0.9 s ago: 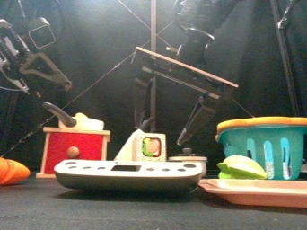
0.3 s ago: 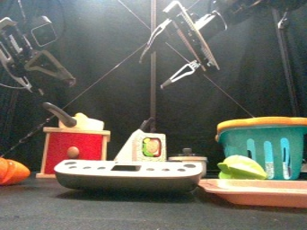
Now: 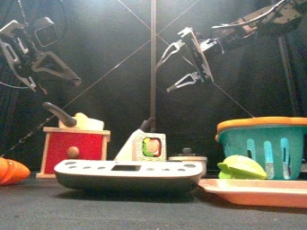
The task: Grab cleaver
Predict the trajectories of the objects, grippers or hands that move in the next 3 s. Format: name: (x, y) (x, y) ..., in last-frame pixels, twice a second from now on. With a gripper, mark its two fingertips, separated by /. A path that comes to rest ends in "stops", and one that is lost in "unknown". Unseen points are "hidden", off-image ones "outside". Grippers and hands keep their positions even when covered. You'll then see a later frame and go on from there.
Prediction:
left gripper: (79, 84)/(47, 94) (88, 79)/(54, 89) (85, 76)/(50, 88) (83, 80)/(48, 90) (82, 84)/(47, 92) (81, 86)/(46, 94) (80, 87)/(45, 95)
right gripper: (156, 69)/(167, 90) (156, 79)/(162, 94) (154, 92)/(156, 106) (151, 104)/(154, 115) (147, 115)/(151, 125) (146, 121)/(149, 126) (142, 121)/(145, 124)

